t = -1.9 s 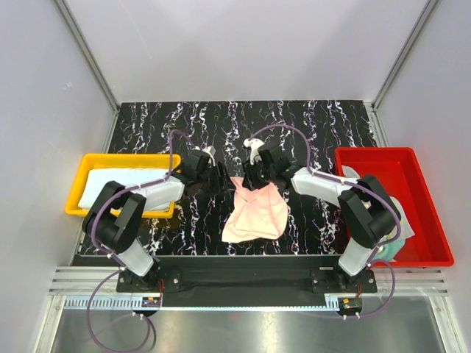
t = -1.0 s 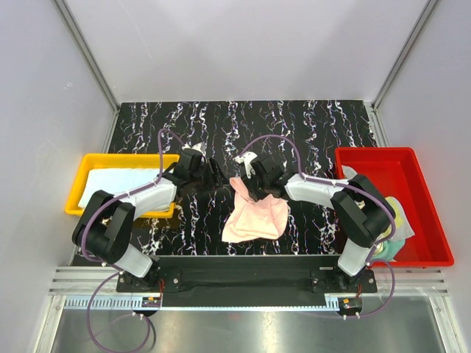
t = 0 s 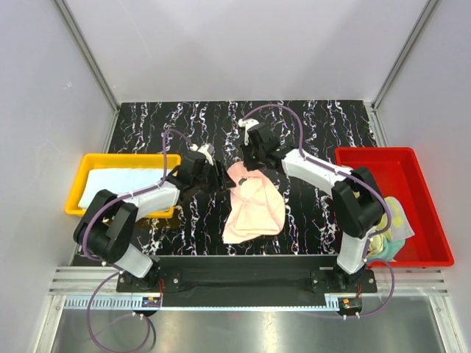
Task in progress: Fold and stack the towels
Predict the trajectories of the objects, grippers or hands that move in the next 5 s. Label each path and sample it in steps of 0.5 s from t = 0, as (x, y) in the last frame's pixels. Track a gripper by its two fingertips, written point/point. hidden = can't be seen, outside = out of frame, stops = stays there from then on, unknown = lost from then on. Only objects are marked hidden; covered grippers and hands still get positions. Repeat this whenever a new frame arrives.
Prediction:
pink towel: (255, 206) (257, 204) (257, 204) (257, 204) (257, 204) (257, 198) (257, 164) (265, 170) (265, 172) (255, 164) (256, 168)
robot's left gripper: (224, 187)/(235, 185) (231, 191)/(243, 188) (241, 189)/(252, 187) (242, 196)/(252, 193) (246, 194)/(248, 194) (243, 186)/(243, 186) (221, 143)/(221, 143) (219, 158)/(219, 158) (218, 99)/(218, 99) (219, 112)/(219, 112) (222, 134)/(222, 134)
robot's right gripper: (246, 165)/(246, 165) (257, 164)/(257, 164) (258, 168)/(258, 168) (258, 169)/(258, 169) (258, 170)/(258, 170) (267, 170)/(267, 170) (301, 122)/(301, 122) (315, 158)/(315, 158) (300, 87)/(300, 87) (279, 104)/(279, 104) (281, 126)/(281, 126)

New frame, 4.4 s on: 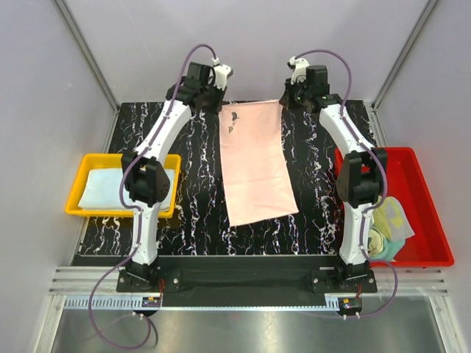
pink towel: (255, 164) (255, 167) (257, 175) (259, 179) (260, 180) (264, 182) (263, 183) (259, 185) (256, 187) stops
robot's left gripper: (219, 108)/(219, 108) (220, 128)/(220, 128) (226, 149)/(226, 149) (230, 178)/(230, 178) (228, 186)/(228, 186) (231, 205)/(235, 208) (224, 196)/(233, 199) (204, 181)/(214, 181) (210, 202)/(219, 201) (217, 205)/(224, 205) (221, 208)/(221, 208)
robot's right gripper: (282, 102)/(282, 102) (279, 119)/(279, 119) (289, 136)/(289, 136) (292, 168)/(292, 168) (292, 174)/(292, 174) (296, 188)/(298, 187) (294, 180)/(301, 178) (291, 195)/(298, 196) (284, 213)/(290, 214) (283, 206)/(289, 207) (285, 209)/(288, 209)

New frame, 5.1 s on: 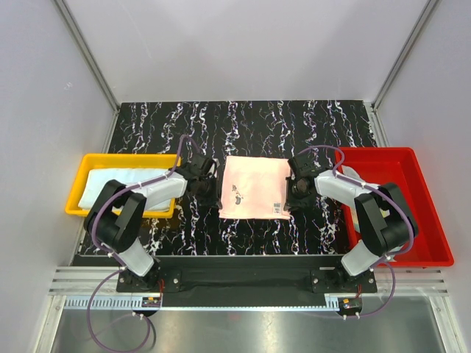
pink towel: (255, 188) (255, 188) (255, 188) (254, 189) (254, 191) (253, 193) (254, 194) (253, 196) (253, 194) (251, 196) (249, 198)
robot's left gripper: (221, 207)/(221, 207) (217, 204)/(223, 204) (222, 209)/(222, 209) (221, 205)/(221, 205) (223, 220)/(223, 220) (222, 214)/(222, 214) (227, 229)/(227, 229) (229, 225)/(229, 225) (218, 217)/(218, 217) (223, 229)/(223, 229) (223, 229)/(223, 229)

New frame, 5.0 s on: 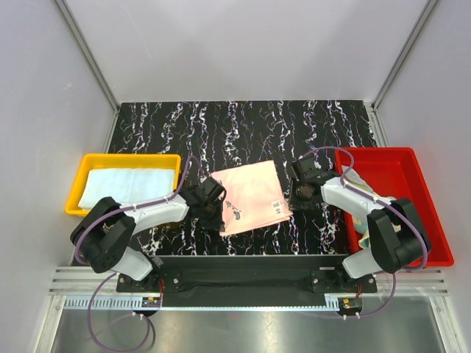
robot's left gripper: (223, 229)/(223, 229) (219, 227)/(219, 227) (218, 232)/(218, 232) (210, 201)/(224, 201) (215, 175)/(221, 176) (210, 177)/(215, 178) (209, 168)/(216, 169) (224, 169)/(224, 169) (221, 167)/(224, 168) (213, 160)/(219, 162) (215, 161)/(220, 163)
robot's right gripper: (291, 208)/(291, 208) (289, 214)/(289, 214) (287, 216)/(287, 216) (283, 195)/(289, 196) (263, 170)/(265, 169) (269, 171)/(270, 171) (270, 170)/(271, 170) (271, 170)/(271, 170) (274, 171)/(274, 171) (273, 165)/(277, 165) (275, 165)/(281, 163)

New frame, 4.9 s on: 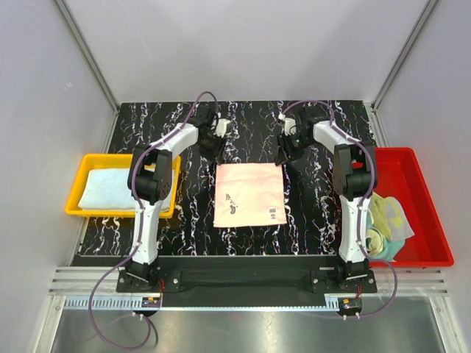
pink towel: (249, 195) (249, 194) (251, 193) (254, 188) (255, 187) (255, 187) (255, 187) (255, 187) (256, 192) (256, 198) (256, 201)
robot's left gripper: (214, 161)/(220, 163) (220, 163)/(220, 163) (219, 162)/(219, 162) (217, 147)/(217, 147) (219, 157)/(224, 159) (219, 158)/(223, 160) (220, 162)/(220, 162) (218, 157)/(218, 157) (219, 176)/(219, 176) (221, 190)/(221, 190) (221, 203)/(221, 203)
robot's right gripper: (276, 165)/(282, 163) (277, 166)/(280, 165) (280, 163)/(280, 163) (282, 155)/(282, 155) (281, 157)/(281, 157) (280, 155)/(280, 155) (280, 155)/(280, 155) (284, 159)/(284, 159) (290, 167)/(290, 167) (290, 189)/(290, 189) (290, 197)/(290, 197)

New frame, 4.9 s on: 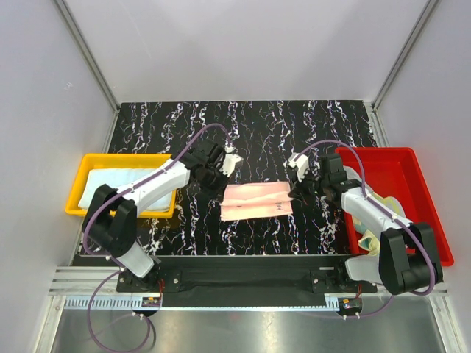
robot's left gripper: (222, 201)/(222, 201) (217, 206)/(220, 208) (226, 202)/(230, 204) (224, 216)/(229, 216) (226, 207)/(232, 207) (220, 220)/(227, 220) (216, 204)/(223, 202) (209, 206)/(216, 204) (229, 209)/(235, 208) (223, 218)/(230, 217) (213, 211)/(221, 209)
robot's right gripper: (289, 194)/(289, 194) (289, 204)/(291, 201) (286, 189)/(286, 189) (283, 213)/(283, 213) (272, 205)/(272, 205) (281, 215)/(281, 215) (260, 198)/(260, 198) (238, 219)/(238, 219) (244, 218)/(244, 218) (257, 222)/(257, 222) (260, 220)/(260, 220)

